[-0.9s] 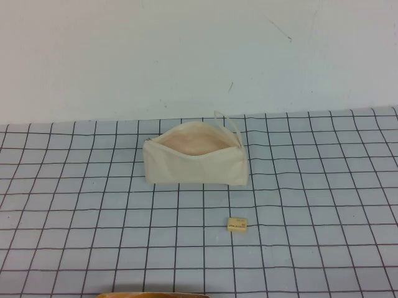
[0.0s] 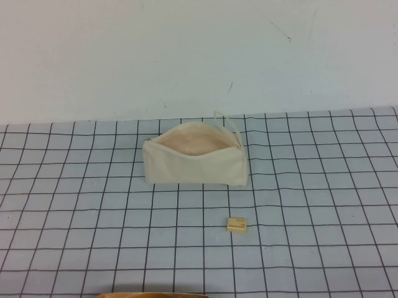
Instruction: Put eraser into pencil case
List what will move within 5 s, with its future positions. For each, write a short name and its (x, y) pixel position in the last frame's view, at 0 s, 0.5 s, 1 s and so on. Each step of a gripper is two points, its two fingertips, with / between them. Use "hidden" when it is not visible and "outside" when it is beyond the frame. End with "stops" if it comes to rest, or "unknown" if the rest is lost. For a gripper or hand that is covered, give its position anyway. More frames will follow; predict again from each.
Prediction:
small yellow eraser: (237, 225) (237, 225) (237, 225) (237, 225) (237, 225) (237, 225) (239, 226) (222, 192) (193, 132) hidden hidden
robot's right gripper: outside outside outside outside (263, 194)/(263, 194) (236, 233)/(235, 211) (236, 230)/(237, 213) (228, 218)/(230, 209) (189, 126)/(193, 116) (190, 135)/(201, 119) (200, 55)/(200, 54)

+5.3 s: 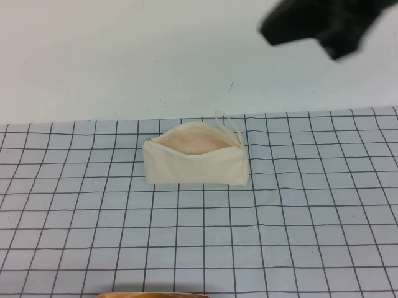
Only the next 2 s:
robot's right gripper: (269, 35)/(269, 35) outside outside outside outside

